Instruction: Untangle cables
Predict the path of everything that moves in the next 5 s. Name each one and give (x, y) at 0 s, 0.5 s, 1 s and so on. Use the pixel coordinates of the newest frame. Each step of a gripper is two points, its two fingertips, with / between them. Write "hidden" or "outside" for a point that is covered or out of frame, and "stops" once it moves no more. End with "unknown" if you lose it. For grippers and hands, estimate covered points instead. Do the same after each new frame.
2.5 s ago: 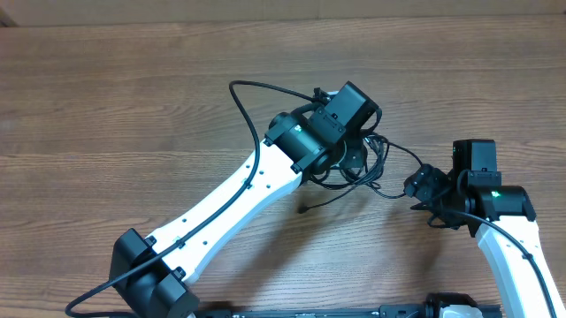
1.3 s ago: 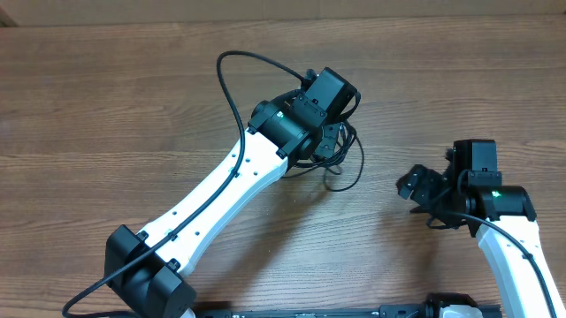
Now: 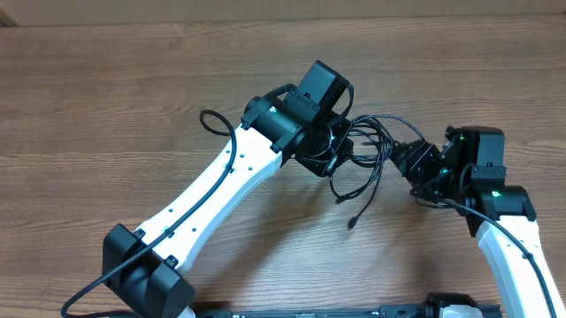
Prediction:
tangled black cable bundle: (369, 155) (376, 158) (385, 155) (388, 155) (390, 157) (347, 150) (336, 152) (347, 175) (354, 195) stops
robot's left gripper: (349, 154)/(349, 154) (358, 160)/(359, 160) (368, 156)/(368, 156) (372, 159)/(372, 158) (367, 154)/(368, 154) (319, 131)/(320, 131) (314, 118)/(314, 118) (278, 64)/(278, 64) (286, 91)/(286, 91) (273, 134)/(277, 135) (267, 131)/(273, 133)
robot's right gripper: (390, 155)/(404, 171) (398, 152)/(403, 168) (404, 145)/(407, 164) (409, 149)/(412, 162) (417, 175)/(417, 175) (416, 186)/(416, 186) (416, 216)/(416, 217) (432, 222)/(432, 222) (427, 210)/(443, 225) (378, 207)/(413, 228) (372, 189)/(405, 205)

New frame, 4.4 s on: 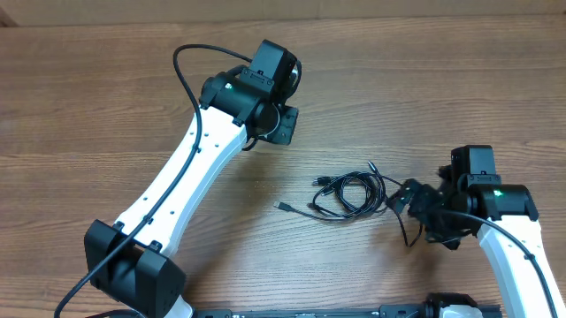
tangled black cable bundle: (354, 196) (353, 196) (353, 196) (353, 196) (353, 196) (359, 193) (348, 178) (370, 150) (368, 171) stops
robot's left gripper: (276, 127)/(280, 128) (266, 134)/(271, 135) (269, 126)/(296, 130) (264, 133)/(296, 137) (262, 138)/(293, 142) (263, 138)/(293, 142) (272, 145)/(316, 149) (292, 163)/(335, 148) (311, 173)/(351, 146) (278, 167)/(316, 138) (271, 164)/(309, 135)
robot's right gripper: (392, 205)/(429, 230) (371, 202)/(405, 219) (359, 184)/(392, 198) (357, 195)/(391, 218) (359, 198)/(385, 223) (383, 202)/(384, 203) (370, 175)/(370, 175) (385, 129)/(385, 129) (377, 138)/(401, 163) (369, 166)/(391, 194) (377, 178)/(395, 212)

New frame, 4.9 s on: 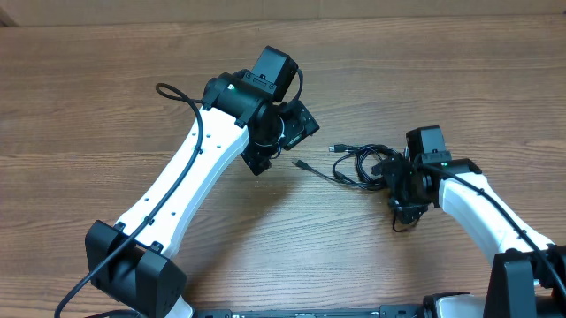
tangled black cable bundle: (368, 171) (368, 171) (367, 171) (353, 162) (335, 139) (325, 130) (310, 144) (308, 141) (299, 133) (291, 125) (317, 143)
robot's left gripper: (272, 163)/(310, 134) (270, 164)/(308, 136) (268, 165)/(307, 139) (272, 171)/(312, 144) (279, 176)/(316, 145) (274, 170)/(309, 138) (272, 160)/(304, 126) (280, 148)/(289, 139) (280, 140)/(280, 140) (279, 113)/(279, 113) (310, 131)/(310, 132)
robot's right gripper: (376, 176)/(395, 209) (383, 182)/(395, 204) (387, 187)/(388, 187) (364, 161)/(364, 161) (343, 137)/(343, 137) (332, 132)/(332, 132) (314, 140)/(314, 141) (308, 136)/(308, 136) (308, 130)/(313, 155) (320, 150)/(338, 177) (357, 155)/(385, 174)

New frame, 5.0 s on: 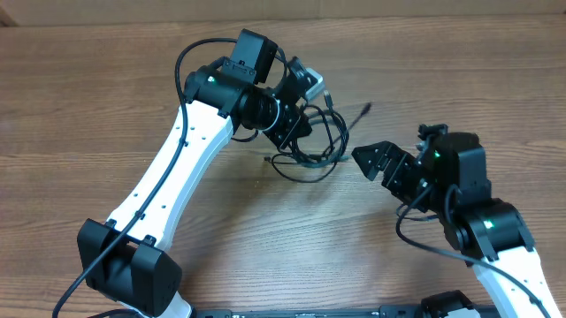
tangled black cable bundle: (317, 143) (336, 178) (340, 168) (351, 160) (362, 159) (364, 159) (371, 161) (373, 153) (375, 145) (342, 153) (334, 165)
robot's left gripper: (310, 131)/(310, 132) (336, 164)/(336, 164) (340, 150)/(340, 150) (344, 141)/(344, 141) (366, 152)/(367, 152) (366, 149)/(368, 156) (337, 149)/(340, 153) (334, 157)/(335, 158) (318, 168)/(318, 168) (331, 146)/(332, 146) (350, 137)/(350, 138)
robot's right gripper: (357, 155)/(385, 174) (358, 158)/(384, 174) (363, 168)/(384, 179) (364, 173)/(384, 182) (377, 174)/(381, 176) (380, 173)/(381, 173) (392, 172)/(392, 172) (392, 166)/(392, 166) (391, 151)/(392, 152) (390, 163)/(395, 167) (375, 164)/(410, 185)

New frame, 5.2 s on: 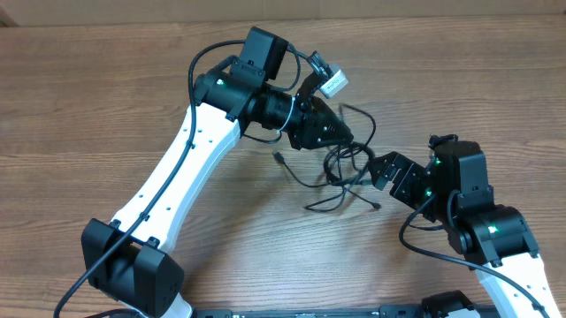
tangled black cable bundle: (343, 168) (332, 181) (332, 181) (332, 181) (332, 180) (330, 179) (322, 179) (324, 175) (347, 170) (369, 164) (372, 167)
robot's left gripper: (349, 134)/(352, 138) (317, 129)/(342, 144) (292, 129)/(324, 141) (282, 121)/(323, 132) (272, 117)/(314, 124) (266, 117)/(307, 123) (265, 119)/(306, 125) (265, 127)/(302, 131) (302, 139)/(303, 140) (334, 153)/(335, 154) (330, 130)/(341, 163)
robot's right gripper: (373, 166)/(408, 186) (366, 169)/(401, 190) (363, 184)/(393, 199) (367, 185)/(395, 194) (366, 191)/(394, 198) (366, 190)/(393, 197) (340, 187)/(362, 189) (348, 187)/(348, 187) (377, 161)/(377, 161) (415, 152)/(415, 152) (401, 157)/(401, 157)

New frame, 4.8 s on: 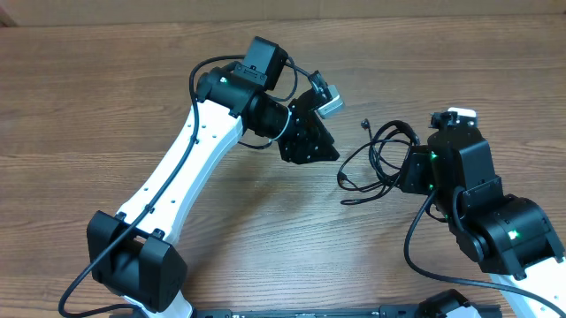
tangled black cable bundle: (383, 161) (356, 177) (342, 175) (340, 169) (342, 164) (348, 167) (348, 168) (353, 167) (347, 163) (340, 158) (342, 160)
robot's left gripper: (333, 144)/(338, 156) (332, 124)/(339, 164) (331, 129)/(342, 166) (336, 145)/(336, 146) (329, 136)/(329, 136) (346, 152)/(346, 152) (342, 144)/(342, 144) (350, 147)/(350, 147) (348, 125)/(348, 125) (336, 116)/(336, 116) (324, 133)/(325, 134)
robot's right gripper: (418, 153)/(418, 153) (385, 162)/(386, 162) (371, 153)/(371, 153) (374, 151)/(374, 151) (360, 157)/(407, 150) (373, 155)/(408, 146) (390, 153)/(393, 152) (393, 153)/(394, 153) (387, 162)/(387, 162) (381, 164)/(381, 164) (385, 148)/(385, 148)

